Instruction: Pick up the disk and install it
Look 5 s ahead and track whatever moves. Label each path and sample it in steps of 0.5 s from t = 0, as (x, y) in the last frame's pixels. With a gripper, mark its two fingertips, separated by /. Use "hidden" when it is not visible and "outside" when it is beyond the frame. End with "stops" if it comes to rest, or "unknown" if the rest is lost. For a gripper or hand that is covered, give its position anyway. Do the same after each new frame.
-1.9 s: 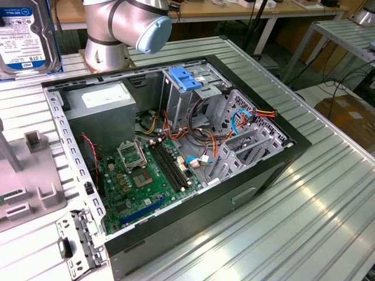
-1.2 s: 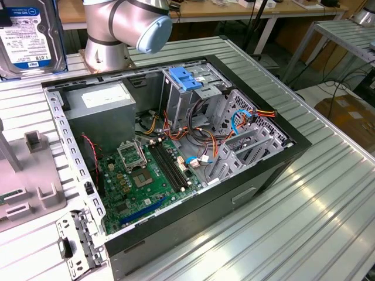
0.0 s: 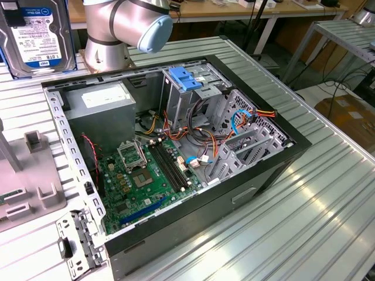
hard disk in blue caddy: (36, 31) (40, 31) (45, 31) (51, 30) (56, 30) (61, 30) (66, 30) (71, 30) (76, 30) (80, 31) (83, 32)
gripper: (15, 18)/(18, 26) (20, 17)/(23, 26) (27, 17)/(30, 25) (33, 17)/(37, 25) (39, 17)/(42, 25) (44, 17)/(48, 24) (49, 16)/(53, 24) (58, 16)/(62, 24) (61, 17)/(65, 25) (64, 19)/(69, 26) (69, 20)/(73, 28)

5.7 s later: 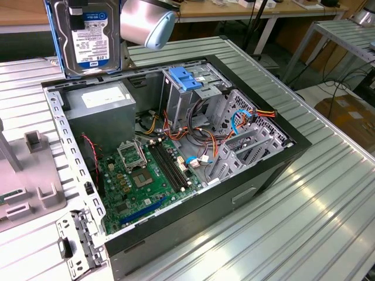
hard disk in blue caddy: (88, 33) (91, 33) (93, 34) (96, 34) (98, 35) (102, 35) (106, 36) (110, 36) (121, 36) (134, 36) (136, 36)
gripper: (74, 21)/(78, 29) (77, 22)/(81, 29) (79, 22)/(84, 30) (82, 22)/(87, 30) (85, 23)/(90, 31) (89, 23)/(94, 31) (92, 24)/(98, 31) (96, 24)/(101, 32) (108, 25)/(114, 32) (123, 25)/(129, 33) (126, 26)/(132, 33)

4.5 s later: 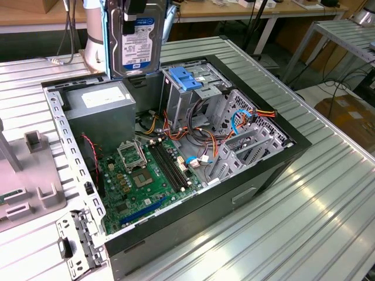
hard disk in blue caddy: (134, 36) (136, 36) (139, 37) (144, 38) (146, 39) (149, 42) (151, 44) (152, 45) (153, 46) stops
gripper: (123, 25)/(129, 33) (126, 26)/(132, 33) (129, 26)/(135, 34) (133, 27)/(139, 35) (136, 29)/(142, 37) (138, 31)/(144, 39) (140, 33)/(146, 41) (141, 35)/(147, 43) (142, 36)/(149, 44) stops

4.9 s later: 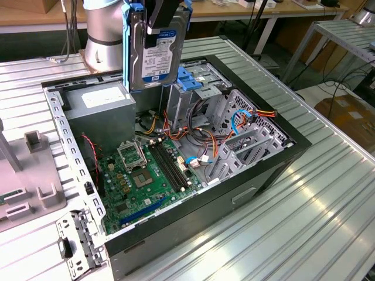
hard disk in blue caddy: (155, 48) (156, 49) (156, 50) (157, 51) (158, 53) (159, 54) (161, 55) (162, 57) (164, 59) (165, 60) (167, 62)
gripper: (144, 38)/(150, 46) (144, 38)/(151, 47) (145, 39)/(152, 47) (146, 40)/(153, 49) (147, 42)/(154, 50) (148, 43)/(155, 52) (150, 45)/(157, 54) (151, 46)/(158, 55) (152, 47)/(159, 56) (154, 50)/(161, 59) (155, 51)/(163, 60)

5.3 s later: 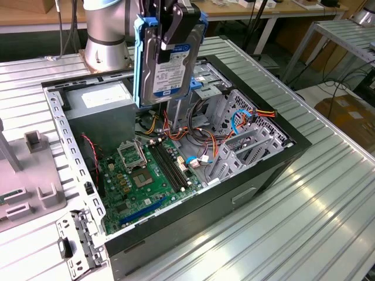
hard disk in blue caddy: (168, 63) (168, 63) (169, 64) (170, 65) (170, 66) (171, 67) (172, 68) (173, 70) (175, 71) (176, 72) (177, 74)
gripper: (156, 52)/(163, 61) (157, 54)/(165, 63) (158, 54)/(166, 64) (158, 54)/(166, 64) (158, 55)/(166, 64) (159, 56)/(167, 65) (160, 57)/(168, 66) (161, 58)/(169, 68) (162, 59)/(170, 69) (163, 61)/(171, 70) (164, 62)/(173, 72)

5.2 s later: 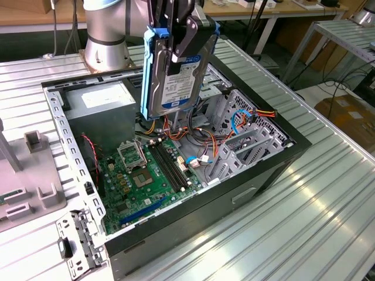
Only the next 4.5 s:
hard disk in blue caddy: (178, 74) (179, 77) (181, 79) (182, 81) (184, 83) (186, 86) (189, 89) (192, 92) (194, 95) (196, 96)
gripper: (165, 62)/(173, 72) (167, 64)/(175, 74) (168, 66)/(176, 76) (170, 69)/(179, 79) (172, 70)/(180, 81) (174, 73)/(183, 84) (177, 77)/(186, 88) (179, 79)/(189, 90) (182, 82)/(191, 93) (183, 84)/(193, 95)

